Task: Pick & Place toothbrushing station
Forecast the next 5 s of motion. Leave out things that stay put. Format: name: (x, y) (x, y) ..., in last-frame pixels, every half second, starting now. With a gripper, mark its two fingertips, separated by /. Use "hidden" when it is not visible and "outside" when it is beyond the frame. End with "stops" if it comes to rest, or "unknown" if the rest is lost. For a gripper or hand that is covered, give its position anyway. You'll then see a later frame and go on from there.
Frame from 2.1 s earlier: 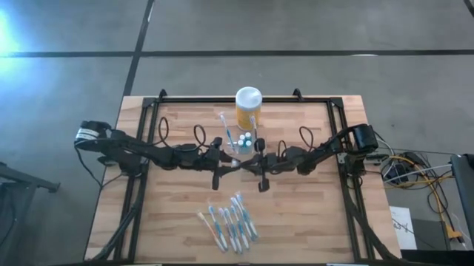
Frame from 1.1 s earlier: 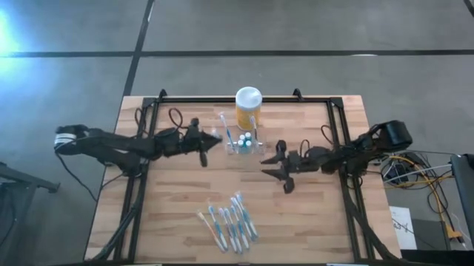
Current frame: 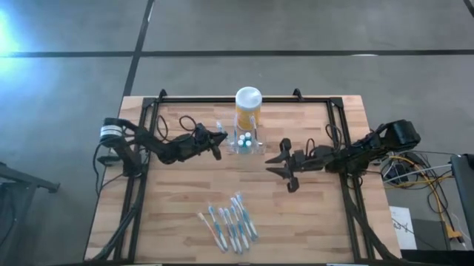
robot's left gripper: (227, 133)/(227, 133) (226, 132)/(228, 133) (227, 130)/(232, 137) (213, 111)/(221, 119) (194, 132)/(195, 139) (196, 155)/(196, 155) (196, 152)/(196, 152) (196, 155)/(196, 156) stops
robot's right gripper: (266, 168)/(265, 162) (263, 169)/(262, 163) (263, 169)/(262, 164) (263, 169)/(262, 164) (262, 170)/(261, 166) (262, 174)/(262, 170) (263, 181)/(263, 178) (259, 189)/(259, 186) (246, 203)/(248, 199) (242, 212)/(247, 202) (250, 208)/(255, 198)

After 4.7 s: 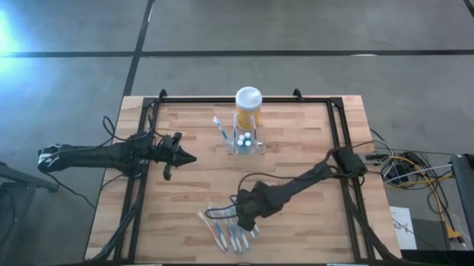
wrapped blue and white toothbrush: (250, 213) (253, 211) (256, 211) (261, 208) (268, 199) (280, 183) (292, 168) (299, 153) (274, 142) (257, 132) (255, 131)
robot's right gripper: (244, 212)/(249, 201) (252, 209)/(257, 199) (255, 211)/(259, 202) (257, 206)/(257, 205) (250, 201)/(250, 200) (272, 182)/(272, 182) (296, 164)/(296, 164) (302, 153)/(302, 153) (275, 144)/(275, 143) (255, 127)/(255, 127) (255, 126)/(255, 126)

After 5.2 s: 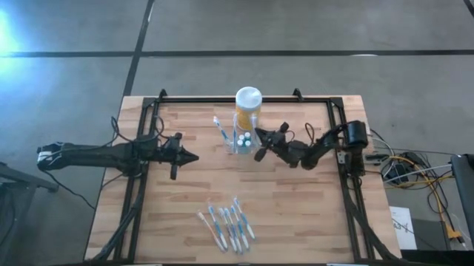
robot's right gripper: (255, 128)/(256, 128) (254, 131)/(254, 131) (256, 132)/(257, 132) (259, 133)/(261, 131) (268, 151)/(269, 148) (278, 168)/(278, 166) (274, 171)/(274, 170) (257, 186)/(258, 185) (241, 206)/(243, 202) (237, 214)/(243, 206) (240, 218)/(246, 210)

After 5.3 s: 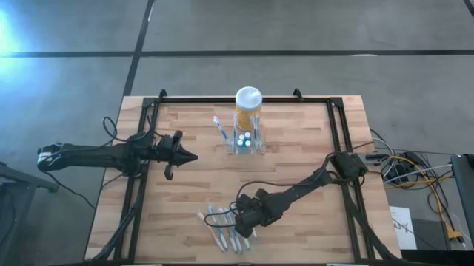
wrapped blue and white toothbrush: (246, 217) (244, 213) (241, 197) (253, 157) (263, 131) (254, 129) (256, 132) stops
robot's right gripper: (244, 216)/(247, 210) (244, 207)/(244, 207) (239, 193)/(239, 193) (252, 157)/(252, 156) (263, 128)/(263, 128) (253, 124)/(253, 124) (254, 131)/(254, 131) (255, 136)/(255, 136) (253, 143)/(253, 143) (255, 144)/(255, 144) (258, 140)/(258, 140)

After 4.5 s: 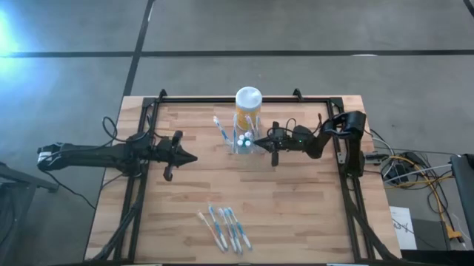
robot's left gripper: (196, 158)/(196, 158) (196, 158)/(196, 159) (196, 157)/(196, 158) (197, 157)/(196, 159) (196, 157)/(196, 159) (196, 158)/(196, 160) (196, 158)/(196, 160) (196, 158)/(196, 160) (197, 159)/(196, 160) (194, 169)/(194, 170) (193, 171)/(192, 172)
robot's right gripper: (255, 144)/(255, 144) (258, 140)/(258, 140) (261, 138)/(261, 138) (265, 137)/(265, 137) (259, 139)/(261, 134) (272, 144)/(270, 138) (298, 138)/(298, 137) (311, 156)/(311, 156) (308, 168)/(308, 168) (301, 167)/(301, 167) (298, 165)/(298, 165)

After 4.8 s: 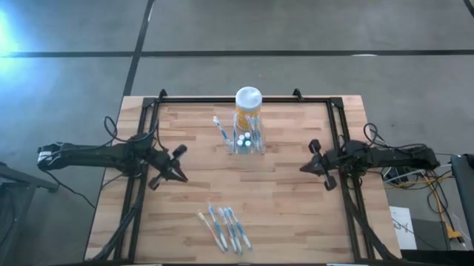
wrapped blue and white toothbrush: (218, 227) (218, 227) (218, 227) (218, 227) (217, 224) (216, 220) (212, 203) (214, 203) (216, 202) stops
robot's left gripper: (187, 180)/(186, 181) (197, 161)/(197, 161) (198, 168)/(198, 168) (203, 192)/(203, 192) (210, 214)/(210, 215) (212, 215)/(216, 220) (207, 187)/(211, 194) (207, 191)/(213, 197) (210, 192)/(215, 198) (222, 187)/(225, 195) (219, 186)/(224, 192)
robot's right gripper: (300, 170)/(300, 170) (298, 164)/(298, 164) (295, 160)/(295, 160) stops

